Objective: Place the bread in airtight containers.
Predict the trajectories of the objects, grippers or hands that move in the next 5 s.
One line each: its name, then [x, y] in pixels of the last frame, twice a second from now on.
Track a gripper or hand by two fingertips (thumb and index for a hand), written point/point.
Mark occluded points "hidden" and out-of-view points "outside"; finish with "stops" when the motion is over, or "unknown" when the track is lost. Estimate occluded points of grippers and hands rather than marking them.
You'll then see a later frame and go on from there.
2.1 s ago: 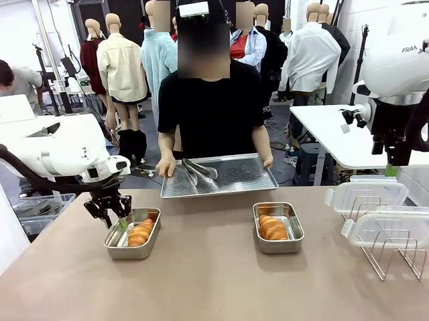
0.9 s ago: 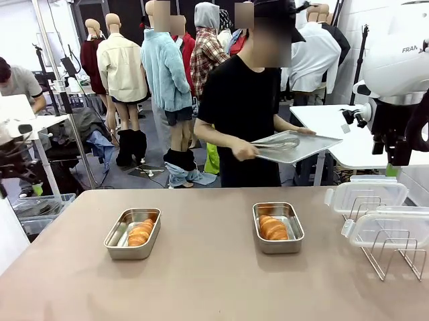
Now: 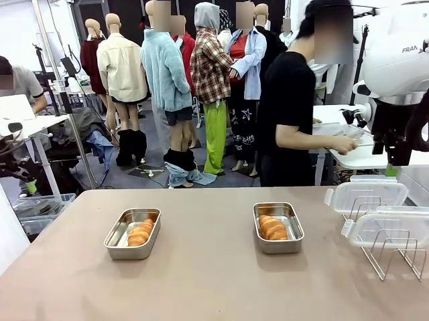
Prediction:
metal baking tray: [339, 135] [361, 138] [363, 134] stops
metal tongs: [342, 136] [363, 138] stops
hand on the left: [357, 144]/[352, 150] [377, 144]/[374, 151] [376, 142]/[373, 148] [343, 137]/[338, 143] [269, 163]/[266, 168] [231, 176]/[228, 179] [217, 185]/[214, 189] [206, 189]/[202, 194] [191, 192]/[187, 197] [189, 194]/[186, 199] [196, 196]/[193, 201]
hand on the right: [315, 122]/[322, 122] outside outside [337, 121]/[343, 122] [315, 141]/[319, 143] [297, 166]/[300, 169] [291, 184]/[295, 188] [284, 189]/[288, 194] [275, 187]/[279, 192] [276, 188]/[279, 193] [281, 192]/[284, 197]
robot's right gripper: [378, 155]/[390, 175] [378, 155]/[390, 175] [378, 155]/[390, 175] [378, 155]/[390, 175] [378, 155]/[390, 175] [378, 155]/[390, 175] [378, 155]/[390, 175] [378, 155]/[390, 175] [378, 155]/[390, 175] [378, 155]/[390, 175] [382, 169]/[396, 191]

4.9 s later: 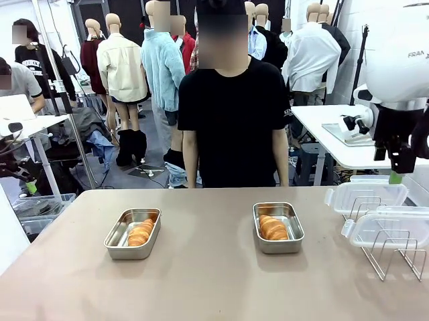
clear plastic lid: [391, 230] [391, 230] [391, 230] [391, 230] [391, 229] [390, 226] [390, 225] [390, 225] [376, 199] [350, 158] [326, 130]
hand on the right: [280, 191]/[284, 197] [283, 194]/[286, 199] [282, 194]/[285, 199] [282, 193]/[285, 199] [281, 193]/[285, 198] [281, 192]/[284, 197] [280, 191]/[284, 197] [280, 191]/[284, 197] [280, 191]/[284, 196] [274, 176]/[275, 182] [280, 152]/[282, 161]
robot's right gripper: [380, 163]/[394, 184] [391, 190]/[405, 215] [384, 198]/[395, 223] [384, 206]/[392, 228] [382, 212]/[388, 230] [383, 218]/[385, 224] [383, 220]/[384, 222] [384, 220]/[384, 222] [372, 197]/[372, 199] [344, 145]/[343, 145] [320, 116]/[319, 116]

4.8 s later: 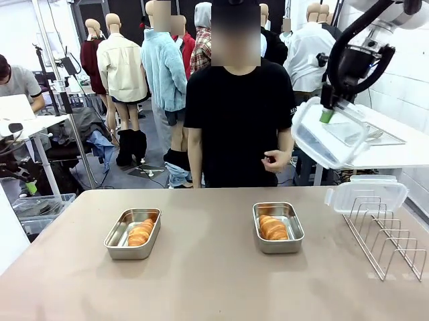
clear plastic lid: [330, 133] [320, 126] [322, 126] [322, 127] [308, 131] [285, 133] [275, 132] [267, 134] [254, 149] [255, 163] [266, 180]
hand on the left: [202, 197]/[198, 202] [201, 196]/[198, 201] [200, 196]/[197, 201] [200, 196]/[197, 201] [198, 196]/[195, 201] [194, 197]/[191, 202] [190, 198]/[187, 203] [188, 199]/[184, 204] [212, 177]/[207, 184] [236, 159]/[233, 167] [245, 181]/[242, 189]
hand on the right: [265, 154]/[262, 160] [304, 148]/[312, 162] [305, 130]/[303, 132] [304, 131]/[301, 133] [297, 137]/[293, 139] [283, 142]/[276, 144] [274, 142]/[267, 143] [269, 143]/[261, 144] [266, 156]/[264, 161] [271, 166]/[277, 176] [284, 178]/[289, 185]
robot's right gripper: [325, 123]/[324, 123] [318, 118]/[317, 117] [320, 117]/[318, 116] [320, 117]/[318, 117] [340, 115]/[332, 115] [387, 128]/[395, 137] [389, 145]/[404, 161] [389, 146]/[400, 162] stops

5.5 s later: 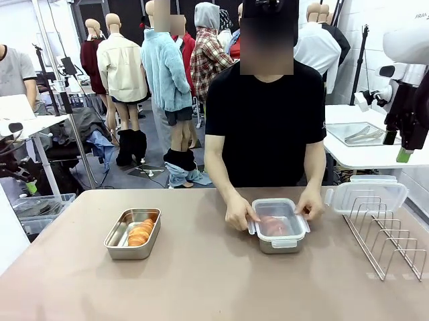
hand on the left: [259, 221]/[248, 227] [264, 217]/[265, 234] [270, 225]/[266, 236] [278, 231]/[271, 239] [288, 235]/[283, 245] [269, 204]/[265, 212] [221, 181]/[218, 187] [196, 190]/[193, 196] [192, 191]/[189, 197] [198, 193]/[194, 199] [203, 195]/[200, 200]
hand on the right: [296, 212]/[305, 217] [291, 220]/[311, 233] [288, 220]/[298, 227] [283, 216]/[286, 220] [277, 206]/[273, 208] [273, 186]/[269, 190] [274, 180]/[277, 186] [272, 187]/[275, 192] [270, 187]/[274, 192] [274, 187]/[277, 193] [278, 189]/[281, 194]
robot's right gripper: [389, 146]/[400, 162] [389, 146]/[400, 162] [389, 146]/[400, 162] [389, 146]/[400, 162] [389, 146]/[400, 162] [389, 146]/[400, 162] [389, 146]/[400, 162] [389, 146]/[400, 162] [389, 146]/[400, 162] [380, 148]/[391, 165] [374, 163]/[384, 179]

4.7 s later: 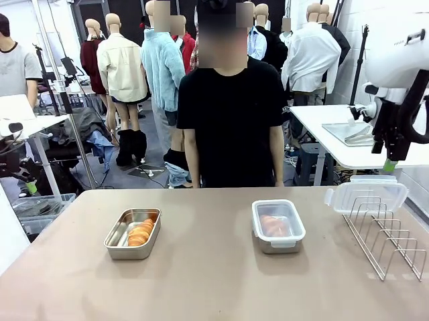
clear plastic lid: [368, 197] [368, 197] [368, 197] [368, 197] [367, 195] [367, 194] [366, 193] [366, 193] [363, 158] [348, 124] [318, 113]
hand on the right: [276, 188]/[279, 193] [279, 190]/[283, 195] [281, 191]/[285, 196] [282, 191]/[285, 196] [282, 191]/[285, 196] [282, 191]/[285, 196] [282, 191]/[285, 196] [282, 191]/[285, 196] [281, 190]/[284, 196] [278, 187]/[282, 190] [284, 154]/[279, 161]
robot's right gripper: [376, 156]/[386, 172] [371, 166]/[382, 182] [362, 175]/[372, 189] [356, 183]/[366, 196] [358, 187]/[364, 196] [360, 191]/[362, 193] [360, 191]/[360, 192] [360, 192]/[360, 193] [360, 170]/[360, 171] [345, 114]/[346, 115] [310, 105]/[309, 105]

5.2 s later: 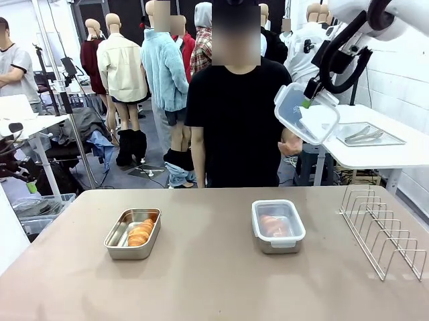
clear plastic lid: [307, 113] [308, 116] [311, 118] [303, 125] [271, 139] [242, 150] [235, 154] [229, 159] [245, 161] [233, 155] [168, 176]
hand on the left: [206, 195]/[202, 201] [206, 195]/[202, 200] [205, 195]/[202, 200] [205, 195]/[201, 201] [201, 196]/[198, 201] [197, 196]/[194, 201] [196, 196]/[192, 201] [194, 196]/[191, 201] [223, 170]/[219, 177] [217, 150]/[225, 147] [149, 171]/[145, 179]
hand on the right: [290, 134]/[279, 144] [293, 118]/[286, 121] [295, 119]/[288, 122] [291, 127]/[283, 130] [273, 139]/[263, 146] [252, 144]/[243, 153] [244, 148]/[240, 157] [237, 152]/[237, 160] [257, 153]/[248, 157] [257, 146]/[241, 160] [188, 176]/[190, 184]
robot's right gripper: [305, 108]/[304, 108] [305, 111]/[305, 111] [306, 111]/[305, 111] [323, 108]/[320, 111] [357, 118]/[370, 127] [369, 149]/[394, 162] [372, 152]/[390, 166] stops

